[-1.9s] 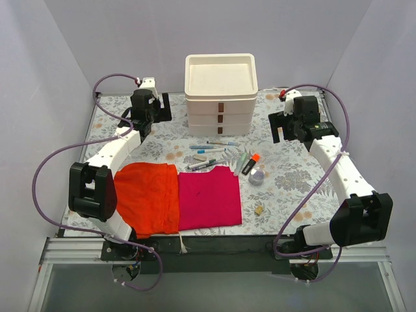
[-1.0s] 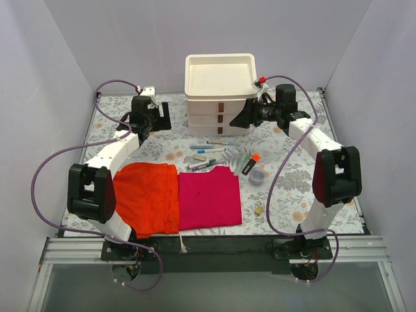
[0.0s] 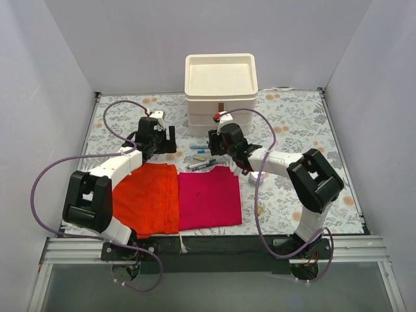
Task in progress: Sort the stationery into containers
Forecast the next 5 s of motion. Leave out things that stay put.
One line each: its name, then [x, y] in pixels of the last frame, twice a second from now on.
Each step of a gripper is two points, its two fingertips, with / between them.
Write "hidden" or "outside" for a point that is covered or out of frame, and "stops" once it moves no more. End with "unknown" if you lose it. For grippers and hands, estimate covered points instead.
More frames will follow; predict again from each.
robot's left gripper: [157, 146]/[175, 145] [135, 142]/[154, 139] [133, 145]/[152, 141] [132, 146]/[150, 141] stops
robot's right gripper: [210, 145]/[219, 142] [219, 137]/[224, 137] [216, 132]/[219, 132] [216, 130]/[216, 130] [218, 142]/[218, 142] [207, 138]/[218, 137] [212, 132]/[219, 132] [218, 133]/[218, 133] [215, 139]/[226, 138] [215, 132]/[223, 131] [221, 130]/[221, 130]

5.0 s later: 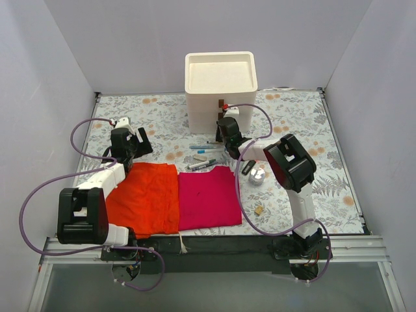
cream bottom drawer: [220, 126] [220, 127] [219, 132] [219, 137] [218, 140] [218, 140] [218, 139] [218, 137] stops
cream middle drawer: [220, 116] [220, 117] [220, 121] [219, 124] [219, 125] [219, 125] [218, 121] [218, 117] stops
thin grey-blue pen: [222, 143] [222, 143] [222, 144] [221, 149] stops
robot's left gripper: [132, 149]/[149, 143] [132, 149]/[150, 143] [132, 149]/[150, 144] [133, 149]/[151, 144] [173, 148]/[174, 147] [196, 132]/[196, 132] [197, 125]/[198, 125] [206, 116]/[207, 115] [214, 115]/[215, 114] [211, 123]/[215, 121] [186, 107]/[197, 118]
robot's right gripper: [221, 130]/[221, 130] [220, 133]/[220, 133] [218, 140]/[218, 140] [216, 150]/[216, 150] [217, 151]/[217, 151] [217, 152]/[217, 152] [218, 151]/[218, 151] [218, 151]/[218, 151] [220, 150]/[220, 150] [219, 150]/[225, 149] [214, 142]/[227, 136]

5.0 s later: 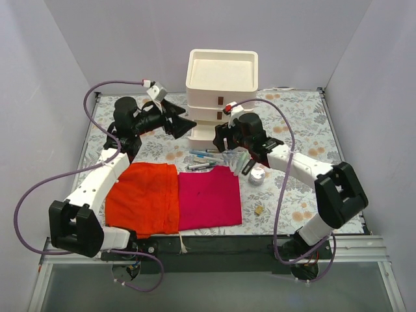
robot's left gripper: [185, 110]/[196, 122] [187, 131]/[196, 146] [190, 126]/[199, 141] [186, 128]/[196, 142] [185, 128]/[196, 142] [185, 128]/[195, 141] [185, 128]/[196, 141] [184, 130]/[196, 143] stops
robot's right gripper: [214, 141]/[228, 134] [244, 150]/[252, 140] [254, 180]/[259, 160] [254, 185]/[258, 166] [253, 178]/[258, 160] [253, 181]/[257, 163] [253, 182]/[256, 165] [253, 182]/[255, 164] [250, 185]/[251, 167] [250, 186]/[250, 168] [250, 183]/[251, 171]

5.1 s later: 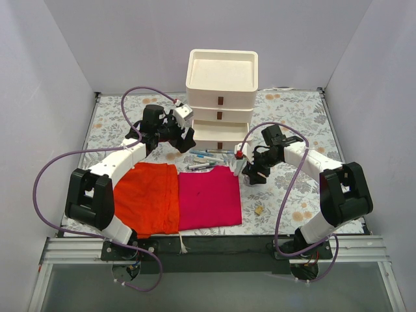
small round clear container: [252, 178] [245, 149] [231, 132] [225, 132] stops
robot's left gripper: [185, 132]/[196, 144] [179, 130]/[191, 141] [160, 124]/[175, 132] [160, 124]/[175, 133] [161, 126]/[176, 134] [162, 124]/[177, 133] [162, 126]/[177, 135] [162, 129]/[176, 138] stops
robot's right gripper: [250, 183]/[251, 171] [248, 165]/[249, 152] [225, 130]/[227, 118] [222, 134]/[225, 123] [221, 138]/[226, 123] [227, 134]/[235, 116] [263, 194]/[258, 178] [267, 206]/[254, 193] [264, 213]/[250, 202] [261, 214]/[251, 206] [257, 209]/[256, 208]

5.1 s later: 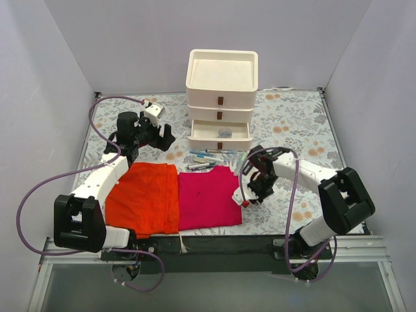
robot's left gripper: [160, 129]/[175, 138] [161, 126]/[176, 134] [160, 126]/[175, 134] [160, 126]/[176, 133] [173, 138]/[183, 146] [196, 158]/[198, 164] [195, 156]/[196, 166] [197, 155]/[198, 161] [198, 154]/[198, 160] [199, 156]/[199, 162] [194, 156]/[194, 163]
robot's right gripper: [255, 201]/[255, 201] [231, 127]/[231, 127] [236, 130]/[236, 130] [238, 139]/[239, 122] [228, 139]/[229, 121] [230, 153]/[231, 144] [234, 150]/[235, 140] [236, 149]/[238, 140] stops

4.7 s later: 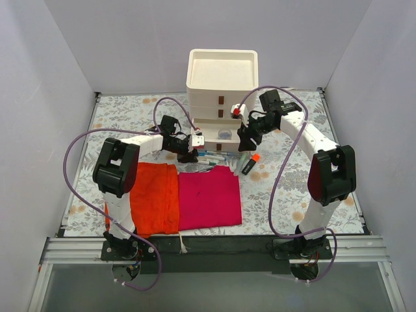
off-white eraser: [200, 159] [198, 159] [198, 159] [197, 159] [196, 159] [197, 159] [197, 150] [202, 126] [207, 135] stops
robot's left gripper: [198, 156]/[198, 162] [192, 155]/[193, 162] [192, 150]/[193, 156] [191, 152]/[192, 159] [190, 157]/[191, 165] [194, 156]/[195, 162] [194, 151]/[194, 154] [200, 121]/[200, 125] [204, 126]/[205, 138] [183, 113]/[195, 130] [173, 137]/[174, 138]
robot's right gripper: [238, 150]/[240, 141] [239, 150]/[241, 141] [238, 150]/[241, 141] [239, 151]/[241, 143] [238, 151]/[240, 142] [238, 151]/[240, 142] [241, 144]/[243, 136] [248, 139]/[248, 139] [248, 139]/[248, 139] [244, 158]/[244, 158] [237, 149]/[237, 149]

